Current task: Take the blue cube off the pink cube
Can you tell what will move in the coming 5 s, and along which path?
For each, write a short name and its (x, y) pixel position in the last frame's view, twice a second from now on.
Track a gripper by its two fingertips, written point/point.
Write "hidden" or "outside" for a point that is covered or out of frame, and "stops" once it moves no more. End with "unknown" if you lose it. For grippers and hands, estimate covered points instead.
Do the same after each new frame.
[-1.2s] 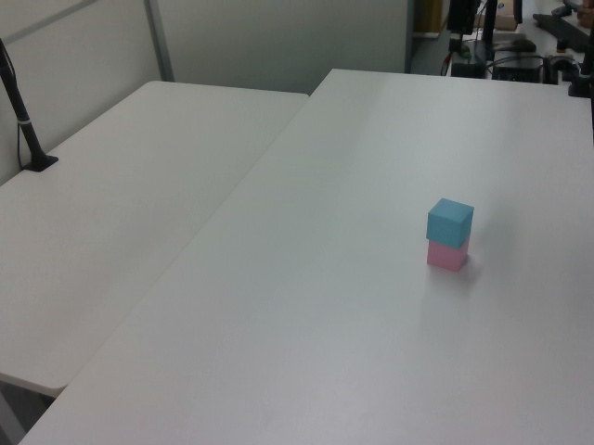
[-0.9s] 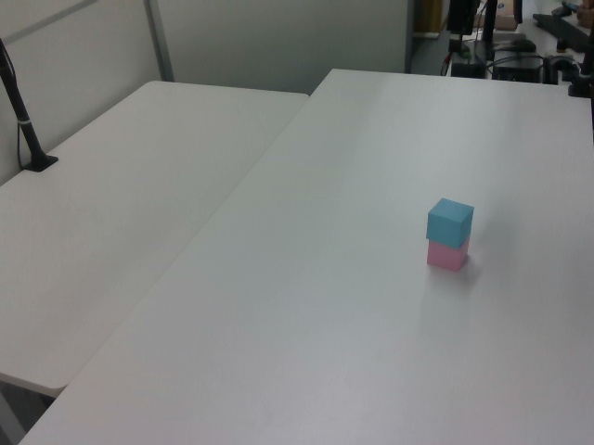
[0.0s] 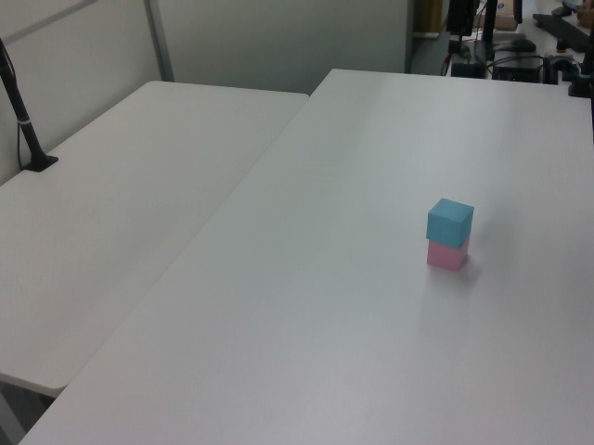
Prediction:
blue cube: (450, 222) (450, 222) (450, 222) (450, 222) (450, 222) (450, 214) (448, 194) (438, 182) (429, 192) stops
gripper: (466, 37)/(455, 53) (461, 55)/(458, 73) (458, 117)/(447, 138) (450, 170)/(435, 194) (458, 199)/(447, 227) (462, 213)/(454, 232) (461, 182)/(455, 200) (449, 162)/(443, 177) (439, 182)/(435, 197) (436, 158)/(429, 181) (477, 61)/(463, 75)

